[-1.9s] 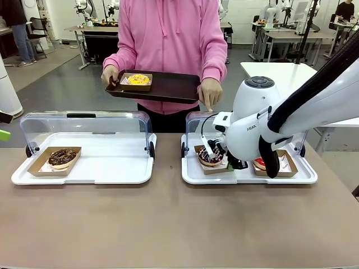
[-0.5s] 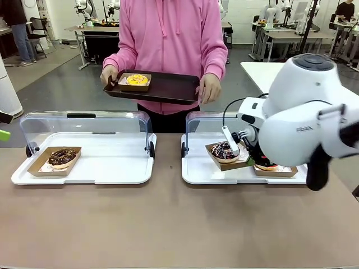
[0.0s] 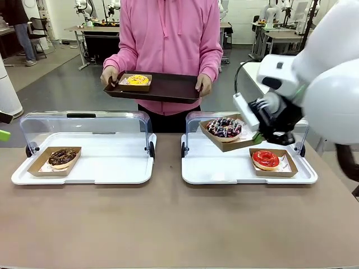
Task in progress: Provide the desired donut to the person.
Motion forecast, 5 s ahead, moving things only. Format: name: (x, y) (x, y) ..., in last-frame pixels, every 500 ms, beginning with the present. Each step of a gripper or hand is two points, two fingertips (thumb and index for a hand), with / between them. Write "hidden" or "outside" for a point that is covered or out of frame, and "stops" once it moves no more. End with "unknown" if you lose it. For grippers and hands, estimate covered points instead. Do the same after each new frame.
chocolate donut with colorful sprinkles in cardboard box: (230, 132) (239, 123) (240, 120) (240, 120) (240, 120) (240, 120) (240, 120) (219, 104) (185, 83) (179, 85) (180, 98)
yellow donut in cardboard box: (136, 82) (136, 83) (136, 83) (135, 82) (132, 94) (132, 100) stops
dark brown serving tray: (153, 87) (153, 87) (153, 88) (153, 86) (155, 99) (156, 105) stops
hand on the left: (114, 80)/(108, 85) (115, 81)/(109, 85) (116, 81)/(109, 86) (112, 81)/(105, 87) (101, 93)/(96, 100) (98, 98)/(96, 105) stops
hand on the right: (197, 89)/(201, 96) (196, 90)/(201, 96) (196, 91)/(201, 96) (200, 85)/(203, 92) (212, 97)/(218, 103) (213, 103)/(220, 107) stops
robot's right gripper: (258, 140)/(258, 140) (271, 131)/(271, 132) (271, 131)/(271, 131) (271, 131)/(271, 131) (271, 131)/(271, 131) (271, 131)/(271, 131) (271, 131)/(271, 131) (254, 116)/(255, 116) (197, 82)/(197, 82) (192, 92)/(192, 92) (191, 99)/(192, 106)

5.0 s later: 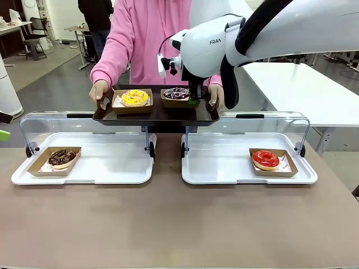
chocolate donut with colorful sprinkles in cardboard box: (180, 98) (179, 99) (183, 97) (194, 91) (205, 84) (227, 83) (255, 85) hidden hidden hidden hidden
yellow donut in cardboard box: (132, 101) (132, 101) (139, 99) (156, 94) (173, 90) (209, 91) (258, 95) (281, 99) (299, 103) (309, 105) (309, 105)
dark brown serving tray: (156, 106) (156, 106) (163, 104) (178, 97) (194, 91) (221, 91) (257, 95) (276, 97) (291, 99) (301, 101) (302, 101)
hand on the left: (98, 99)/(96, 105) (98, 99)/(96, 105) (108, 97)/(107, 105) (133, 94)/(133, 103) (158, 90)/(159, 102) (202, 94)/(204, 104) (259, 103)/(260, 109) (287, 107)/(286, 112) (308, 109)/(305, 115) (310, 111)/(306, 118) (258, 120)/(253, 126)
hand on the right: (213, 103)/(219, 108) (213, 103)/(219, 108) (216, 99)/(222, 104) (222, 90)/(227, 95) (228, 81)/(233, 86) (234, 76)/(239, 80) (240, 74)/(246, 78) outside outside outside outside
robot's right gripper: (191, 99)/(192, 106) (190, 95)/(192, 105) (188, 91)/(190, 109) (188, 91)/(191, 109) (187, 91)/(190, 109) (187, 91)/(190, 109) (219, 76)/(222, 95) (299, 104)/(297, 125) (332, 98)/(325, 115) (330, 106)/(321, 119) (332, 104)/(321, 118)

